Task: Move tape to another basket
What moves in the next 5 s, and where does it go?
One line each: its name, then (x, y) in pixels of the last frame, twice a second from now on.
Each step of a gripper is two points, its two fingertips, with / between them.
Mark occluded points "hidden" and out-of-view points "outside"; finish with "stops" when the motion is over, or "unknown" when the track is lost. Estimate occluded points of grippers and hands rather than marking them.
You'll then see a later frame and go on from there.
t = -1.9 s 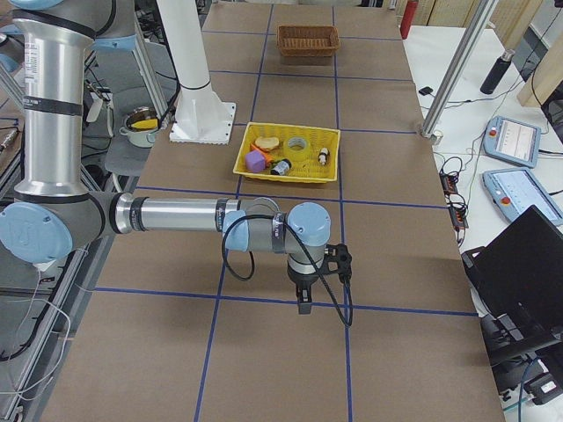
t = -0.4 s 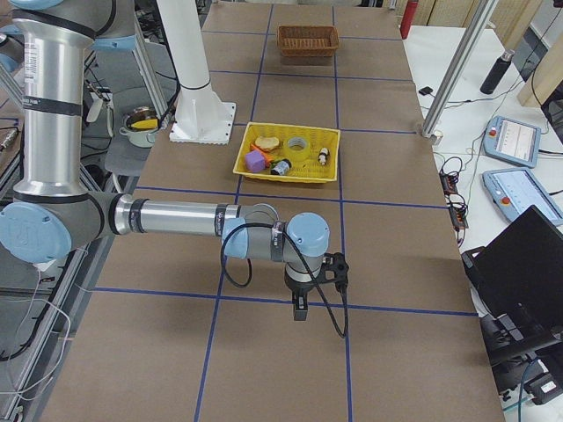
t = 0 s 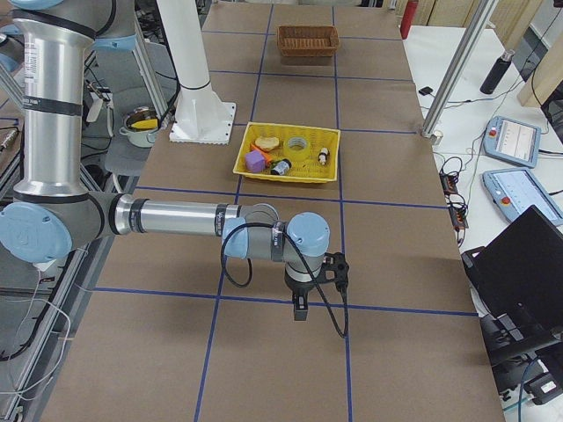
robot's right gripper: (297, 281)/(299, 313) (297, 281)/(299, 313) (303, 265)/(307, 296) (307, 218)/(315, 245) (316, 167)/(318, 191) (307, 134)/(310, 153) (304, 140)/(309, 158) (300, 144)/(306, 161) (295, 147)/(301, 163) (294, 151)/(299, 164) (297, 155)/(298, 159)

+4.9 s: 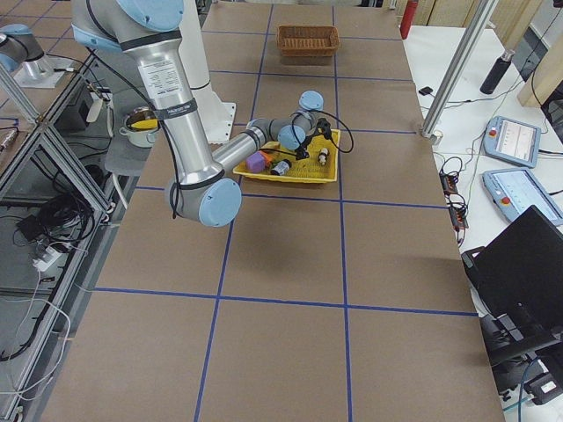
yellow tape roll: (297, 148) (300, 131) (303, 115) (298, 103) (290, 92) (283, 80) (289, 69) (293, 62) (293, 59) (294, 55) (293, 52)
robot's left gripper: outside outside outside outside (327, 14)/(325, 13) (330, 23)/(330, 21) (329, 32)/(328, 29) (318, 46)/(321, 37) (306, 49)/(311, 34) (298, 49)/(303, 32) (294, 46)/(299, 27)
robot's right gripper: (296, 155)/(297, 159) (304, 146)/(305, 151) (305, 128)/(306, 133) (299, 116)/(300, 121) (294, 104)/(295, 109) (283, 90)/(284, 95) (290, 79)/(290, 85) (297, 72)/(296, 77) (295, 70)/(295, 75) (293, 64)/(292, 69) (289, 61)/(289, 66)

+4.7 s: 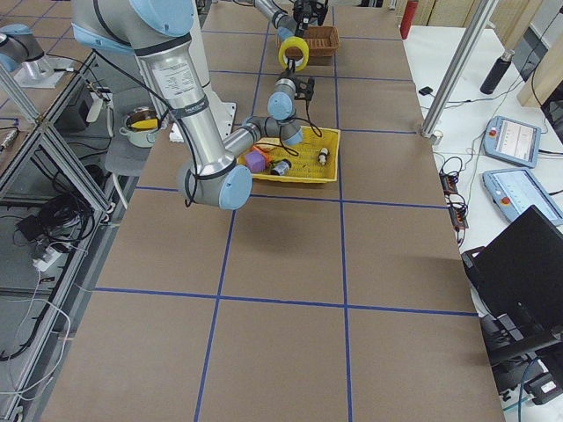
yellow tape roll: (294, 54) (292, 51) (290, 49) (289, 46) (289, 43) (292, 42) (309, 36) (332, 28) (340, 24) (333, 23) (326, 22)
robot's left gripper: (294, 47)/(300, 30) (294, 45)/(299, 26) (291, 45)/(296, 26) (291, 41)/(294, 28) (292, 36)/(294, 30) (292, 35)/(293, 30) (308, 30)/(309, 25) (334, 28)/(335, 24) (351, 11)/(352, 10) (339, 9)/(339, 10) (325, 23)/(325, 25)
robot's right gripper: (292, 63)/(291, 68) (289, 59)/(288, 64) (288, 56)/(288, 61) (287, 55)/(286, 60) (289, 52)/(286, 61) (290, 50)/(285, 69) (303, 63)/(299, 83) (316, 95)/(317, 117) (334, 138)/(338, 162) (353, 174)/(361, 199) (355, 207)/(364, 232)

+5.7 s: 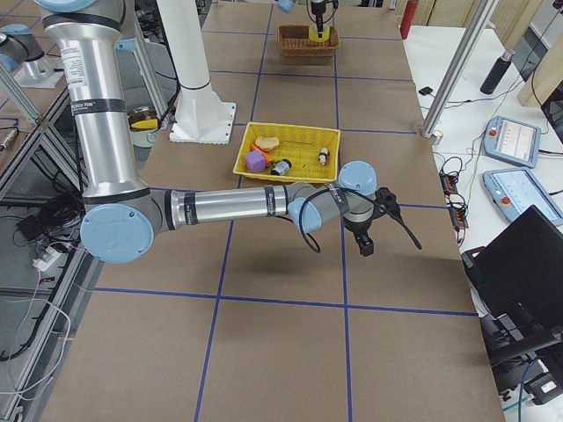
robot's left gripper: (315, 40)/(316, 42) (313, 43)/(313, 45) (312, 43)/(312, 45) (310, 44)/(311, 46) (310, 43)/(311, 46) (311, 39)/(312, 46) (317, 25)/(315, 31) (317, 4)/(314, 11) outside/(314, 4) outside/(309, 3) outside/(308, 4)
robot's right gripper: (348, 227)/(361, 251) (331, 232)/(344, 257) (323, 238)/(335, 264) (321, 239)/(334, 265) (322, 239)/(334, 264) (322, 238)/(333, 264) (321, 239)/(332, 264) (319, 245)/(330, 271) (316, 252)/(326, 279) stops

